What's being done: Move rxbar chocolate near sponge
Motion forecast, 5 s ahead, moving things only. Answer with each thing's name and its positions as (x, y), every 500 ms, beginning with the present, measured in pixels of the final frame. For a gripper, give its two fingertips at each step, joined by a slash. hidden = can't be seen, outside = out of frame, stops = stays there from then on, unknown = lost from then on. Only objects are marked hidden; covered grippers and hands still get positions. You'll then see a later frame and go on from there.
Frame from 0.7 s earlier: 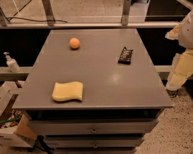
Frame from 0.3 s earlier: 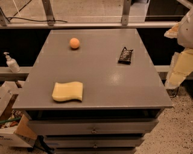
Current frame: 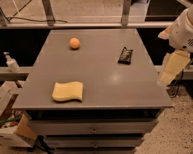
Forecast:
robot gripper with yellow fingers: (161, 84)/(159, 36) (150, 77)/(151, 37) (141, 70)/(147, 36) (134, 66)/(141, 37) (128, 65)/(135, 40) (124, 66)/(130, 44) (122, 65)/(126, 49) (121, 64)/(124, 54) (121, 63)/(121, 59) (122, 60)/(121, 57) (122, 56)/(121, 53)

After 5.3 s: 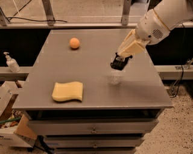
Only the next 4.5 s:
black rxbar chocolate bar: (121, 61) (114, 64) (107, 66) (108, 68) (103, 74) (98, 79) (95, 84) (94, 86) (94, 91) (93, 91)
robot gripper with yellow fingers: (120, 57)/(119, 54) (114, 60)/(112, 56) (107, 62)/(105, 58) (108, 64)/(106, 60) (103, 70)/(101, 66) (98, 78)/(96, 74) (93, 85)/(91, 82) (92, 89)/(90, 85) (94, 97)/(87, 82) (103, 105)/(87, 73)

